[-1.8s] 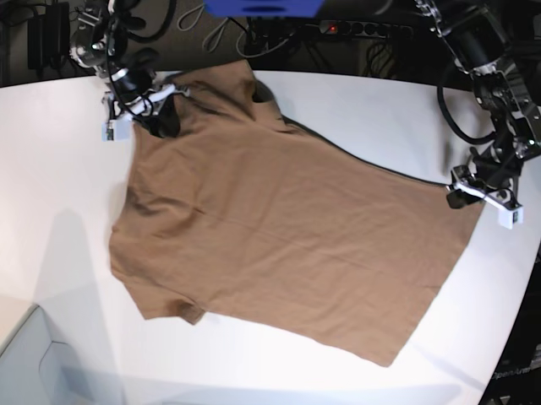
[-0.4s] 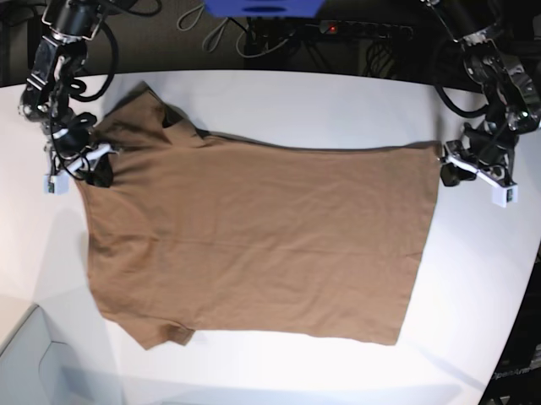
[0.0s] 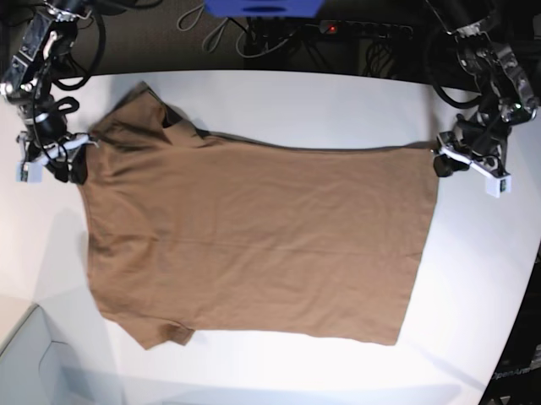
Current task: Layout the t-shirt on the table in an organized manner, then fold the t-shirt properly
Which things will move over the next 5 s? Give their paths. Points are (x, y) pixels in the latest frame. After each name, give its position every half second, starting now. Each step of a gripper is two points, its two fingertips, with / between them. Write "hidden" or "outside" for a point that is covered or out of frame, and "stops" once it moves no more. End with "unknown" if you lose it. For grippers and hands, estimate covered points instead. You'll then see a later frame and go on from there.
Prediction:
brown t-shirt: (249, 231) (249, 231) (249, 231) (249, 231) (249, 231) (249, 230) (250, 230) (251, 237) (252, 249) (251, 254) (250, 256)
robot's left gripper: (453, 169)/(438, 173) (447, 168)/(423, 175) (432, 165)/(410, 169) (411, 165)/(410, 165) (412, 164)/(410, 164) (411, 162)/(410, 163) (419, 162)/(417, 162) (422, 169)/(420, 169) (423, 200)/(421, 200) (421, 230)/(420, 230) (413, 235)/(411, 235)
robot's right gripper: (83, 180)/(69, 178) (94, 148)/(76, 147) (96, 140)/(77, 139) (131, 114)/(112, 115) (137, 113)/(115, 113) (156, 113)/(148, 113) (124, 122)/(123, 122) (103, 148)/(101, 148) (109, 196)/(108, 196) (110, 213)/(108, 212) (111, 224)/(110, 224)

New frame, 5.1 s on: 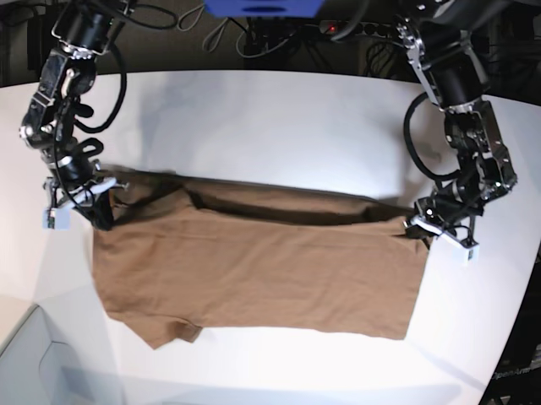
brown t-shirt: (249, 256) (249, 257) (249, 257) (249, 257) (249, 258) (249, 258) (249, 258) (249, 258) (249, 258) (249, 250) (253, 219)
robot's left gripper: (411, 233)/(409, 234) (408, 232)/(406, 232) (431, 228)/(407, 238) (424, 224)/(401, 235) (397, 231)/(394, 232) (400, 263)/(398, 264) (422, 247)/(406, 257) (446, 241)/(431, 251) (421, 233)/(420, 234) (420, 222)/(419, 223) (432, 184)/(431, 185)
robot's right gripper: (109, 225)/(108, 225) (112, 227)/(111, 227) (119, 228)/(100, 226) (119, 222)/(100, 220) (119, 222)/(101, 220) (120, 222)/(101, 220) (119, 221)/(100, 218) (121, 203)/(97, 201) (108, 189)/(86, 185) (103, 177)/(87, 173) (95, 147)/(93, 146)

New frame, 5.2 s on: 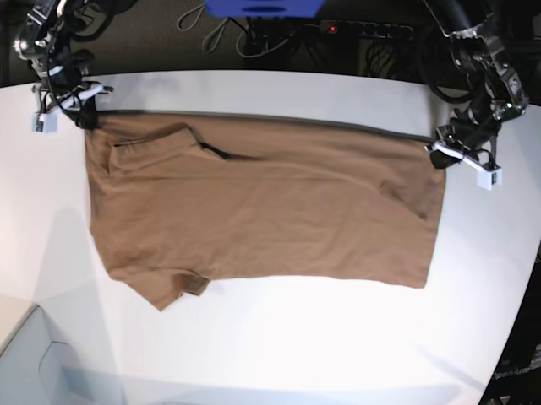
brown t-shirt: (255, 202) (262, 183) (267, 175) (260, 175) stops
robot's left gripper: (437, 164)/(436, 165) (445, 139)/(444, 139) (454, 134)/(452, 134) (468, 137)/(446, 142) (484, 161)/(462, 168) (499, 200)/(476, 209) (505, 203)/(472, 217) (494, 219)/(465, 235) (444, 253)/(413, 262) (451, 248)/(417, 257) (436, 251)/(411, 257)
robot's right gripper: (91, 124)/(88, 124) (97, 100)/(95, 99) (101, 97)/(90, 95) (90, 99)/(73, 95) (63, 116)/(41, 109) (96, 225)/(68, 227) (134, 272)/(110, 271) (136, 254)/(115, 253) (129, 248)/(126, 248) stops

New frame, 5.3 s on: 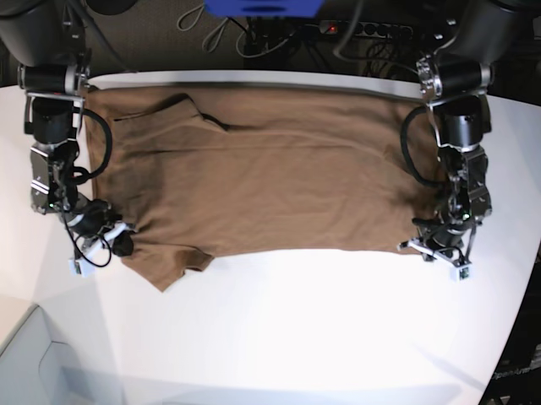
brown t-shirt: (260, 175) (260, 174) (260, 168) (258, 158) (254, 147) (250, 138) (250, 133) (251, 131) (251, 128) (252, 126) (254, 124)
robot's left gripper: (423, 252)/(421, 253) (425, 255)/(423, 255) (422, 244)/(420, 245) (423, 236)/(421, 236) (424, 215)/(422, 215) (424, 201)/(422, 201) (424, 178)/(423, 178) (416, 164)/(415, 163) (427, 177)/(425, 177) (430, 171)/(428, 171) (425, 160)/(423, 159)
robot's right gripper: (129, 246)/(127, 246) (130, 256)/(128, 256) (115, 239)/(112, 239) (97, 226)/(95, 227) (84, 195)/(82, 196) (83, 172)/(81, 173) (86, 161)/(84, 161) (85, 159)/(83, 159) (84, 160)/(82, 160) (83, 165)/(81, 165) (92, 152)/(90, 152)

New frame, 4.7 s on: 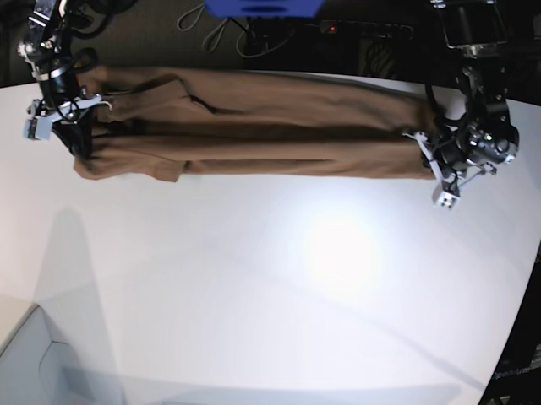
brown t-shirt: (252, 125) (255, 123) (257, 121) (259, 125) (259, 125) (259, 125) (258, 127) (257, 133) (246, 133) (227, 139) (219, 141)
robot's left gripper: (428, 162)/(426, 161) (426, 160)/(424, 159) (431, 159)/(429, 158) (448, 162)/(428, 153) (456, 166)/(434, 158) (451, 146)/(424, 141) (445, 139)/(419, 136) (426, 154)/(422, 154) (426, 187)/(422, 186) (286, 171)/(282, 169) (240, 154)/(236, 152)
robot's right gripper: (86, 155)/(84, 155) (98, 139)/(95, 139) (105, 119)/(103, 119) (105, 130)/(103, 130) (106, 130)/(103, 130) (106, 130)/(103, 130) (106, 130)/(103, 130) (106, 130)/(104, 129) (126, 136)/(123, 136) (127, 140)/(125, 140) (127, 140)/(125, 140)

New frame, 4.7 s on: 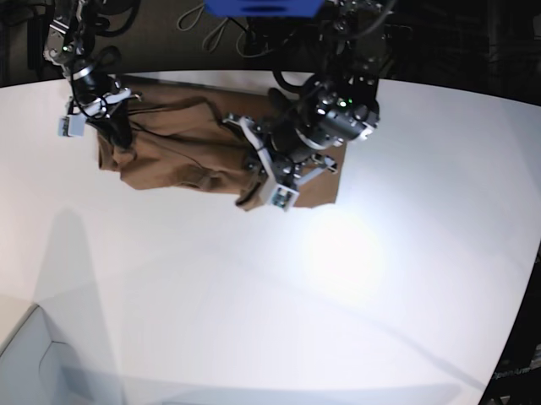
brown t-shirt: (220, 141) (219, 141) (217, 141) (210, 139) (199, 138) (199, 139) (199, 139) (199, 139) (201, 139) (205, 141) (209, 141)
robot's left gripper: (252, 165)/(248, 163) (240, 155)/(236, 153) (241, 158)/(221, 149) (312, 187)/(293, 183) (319, 173)/(301, 171) (318, 172)/(300, 169) (319, 170)/(300, 167) (318, 169)/(300, 167) (319, 168)/(301, 166) (330, 163)/(311, 159) (348, 137)/(348, 137)
robot's right gripper: (127, 140)/(125, 140) (127, 140)/(125, 140) (127, 140)/(125, 140) (133, 141)/(116, 141) (113, 136)/(92, 134) (97, 136)/(76, 132) (86, 138)/(64, 133) (95, 134)/(75, 128) (112, 132)/(107, 131) (111, 156)/(107, 156) (111, 159)/(107, 159)

